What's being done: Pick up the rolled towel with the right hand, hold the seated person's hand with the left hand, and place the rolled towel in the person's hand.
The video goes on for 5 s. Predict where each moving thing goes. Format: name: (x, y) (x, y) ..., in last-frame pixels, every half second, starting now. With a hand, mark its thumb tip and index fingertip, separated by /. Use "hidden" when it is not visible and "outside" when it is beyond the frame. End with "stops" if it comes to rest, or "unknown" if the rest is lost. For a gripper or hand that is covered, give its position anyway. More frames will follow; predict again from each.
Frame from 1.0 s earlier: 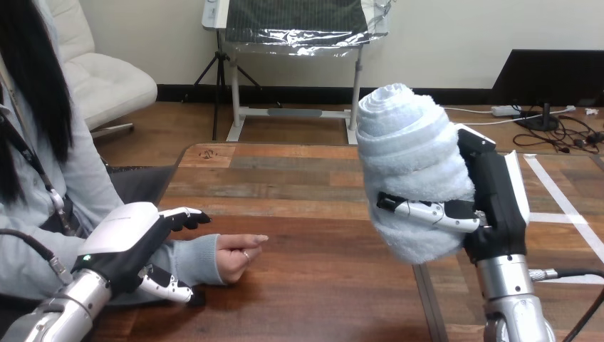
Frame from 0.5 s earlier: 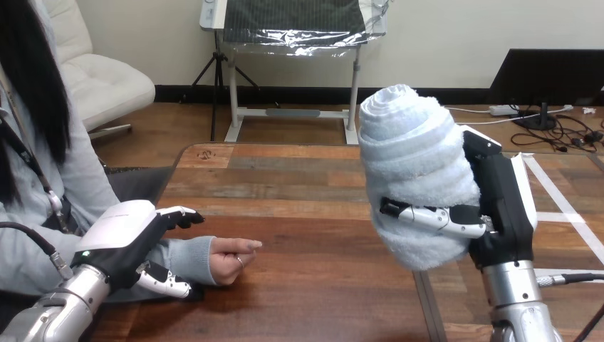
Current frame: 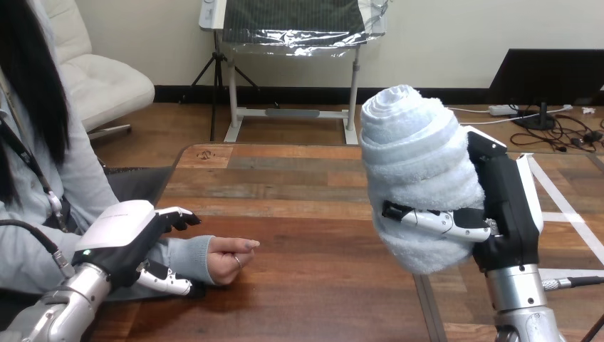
rolled white towel: (422, 180) (420, 182) (420, 187) (421, 191) (417, 192) (410, 200) (400, 209) (385, 212) (369, 216) (345, 226) (321, 236)
left robot hand: (203, 290)/(200, 221) (206, 285)/(202, 228) (206, 282)/(204, 235) (207, 283)/(201, 239) (207, 286)/(201, 241) (207, 289)/(202, 243) (208, 293)/(205, 246) (212, 296)/(212, 247) (217, 299)/(219, 247) (225, 294)/(229, 242) (236, 283)/(237, 219)
right robot hand: (382, 209)/(438, 137) (381, 213)/(437, 140) (381, 217)/(436, 145) (382, 219)/(436, 149) (378, 220)/(432, 150) (373, 226)/(423, 158) (365, 233)/(412, 166) (351, 236)/(395, 171) (337, 239)/(379, 175) (314, 248)/(353, 183) (294, 261)/(325, 191)
person's hand: (260, 244)/(249, 255) (262, 244)/(251, 254) (267, 245)/(256, 254) (274, 245)/(260, 255) (276, 242)/(263, 253) (277, 248)/(268, 257) (278, 255)/(274, 264) (284, 258)/(286, 271) (289, 262)/(297, 279) (289, 256)/(308, 286) (263, 222)/(295, 262)

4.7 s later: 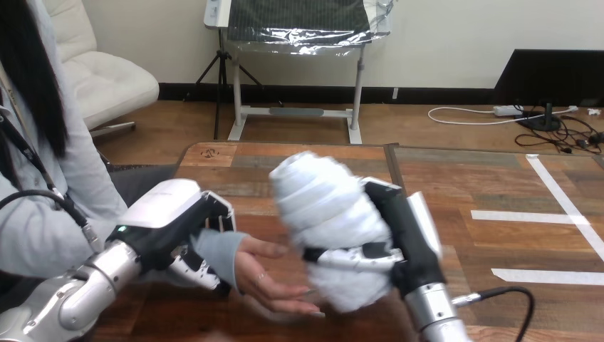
rolled white towel: (333, 231) (314, 239) (307, 241) (310, 239) (312, 237) (312, 237) (312, 239) (312, 240) (310, 239) (311, 239) (315, 240)
left robot hand: (229, 289)/(233, 238) (241, 280)/(240, 206) (248, 274)/(245, 191) (253, 272)/(249, 188) (258, 270)/(252, 184) (260, 270)/(254, 183) (261, 272)/(255, 184) (263, 272)/(257, 184) (269, 272)/(264, 180) (277, 271)/(270, 174) (286, 272)/(274, 171)
right robot hand: (303, 254)/(340, 187) (288, 266)/(315, 193) (282, 270)/(307, 195) (282, 269)/(310, 193) (281, 268)/(314, 191) (281, 268)/(314, 192) (282, 269)/(314, 193) (282, 269)/(314, 194) (282, 264)/(315, 188) (293, 252)/(321, 180) (312, 240)/(326, 171)
person's hand: (288, 250)/(312, 289) (246, 202)/(283, 243) (237, 176)/(278, 221) (250, 165)/(287, 215) (263, 153)/(297, 209) (267, 155)/(296, 204) (268, 159)/(295, 201) (272, 161)/(298, 199) (277, 156)/(302, 190) (281, 150)/(307, 180) (284, 153)/(313, 180)

